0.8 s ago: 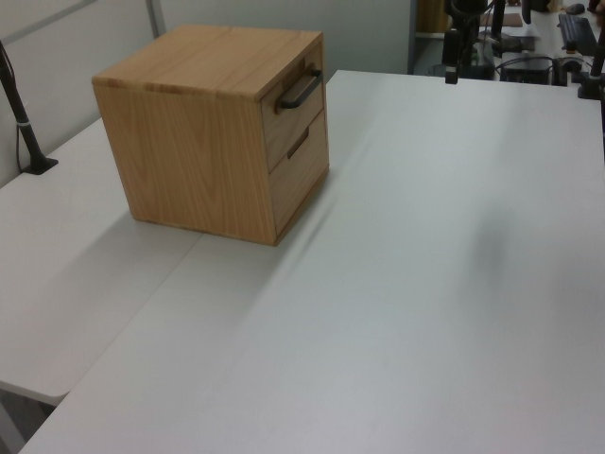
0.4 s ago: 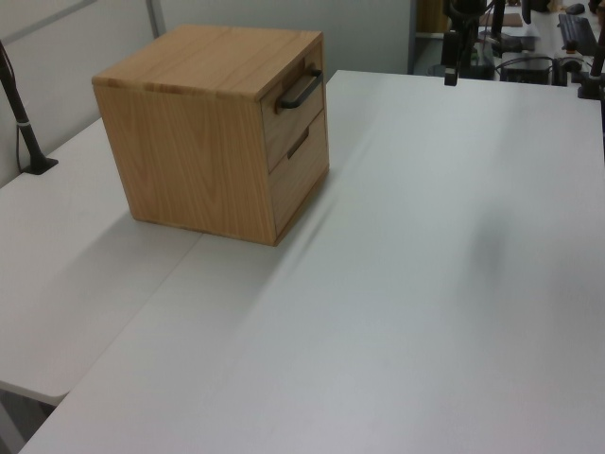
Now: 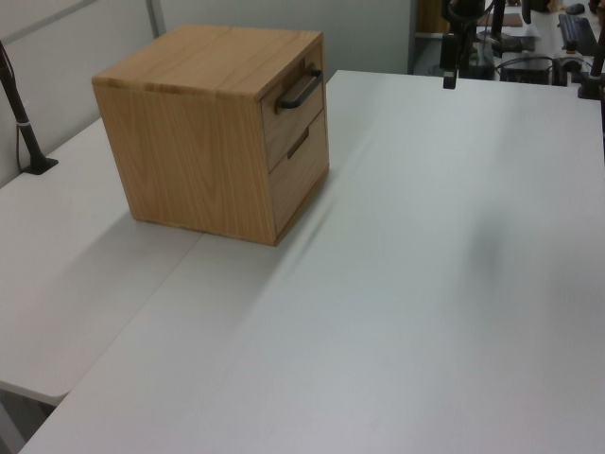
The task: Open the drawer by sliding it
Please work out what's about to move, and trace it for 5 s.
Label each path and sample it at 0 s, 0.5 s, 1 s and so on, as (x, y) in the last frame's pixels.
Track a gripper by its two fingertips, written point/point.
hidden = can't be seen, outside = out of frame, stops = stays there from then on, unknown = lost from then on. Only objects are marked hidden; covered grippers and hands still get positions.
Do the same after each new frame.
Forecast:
wooden drawer with black handle: (236, 106) (236, 106) (236, 106) (236, 106) (236, 106) (236, 106) (237, 106) (264, 109) (308, 112) (329, 114) (345, 115)
gripper: (461, 70)/(449, 89) (449, 75)/(429, 89) (429, 74)/(398, 79) (383, 83)/(345, 65) (336, 99)/(308, 74) (313, 97)/(302, 87) (310, 95)/(305, 90) (341, 97)/(336, 92) (390, 101)/(384, 97) (423, 105)/(416, 102) (439, 107)/(419, 99)

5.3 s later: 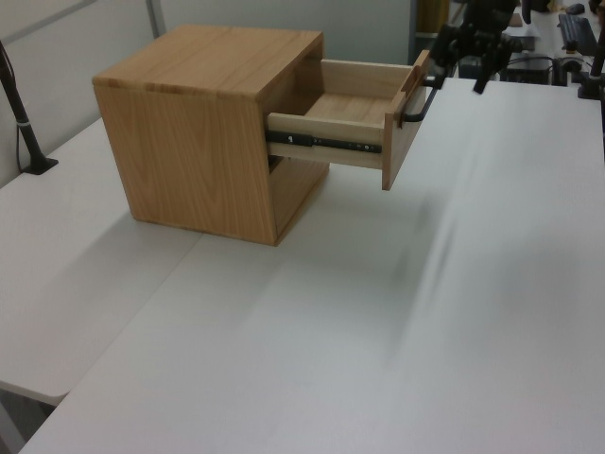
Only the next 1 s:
gripper: (473, 95)/(437, 90) (501, 58)/(488, 73) (476, 50)/(467, 67)

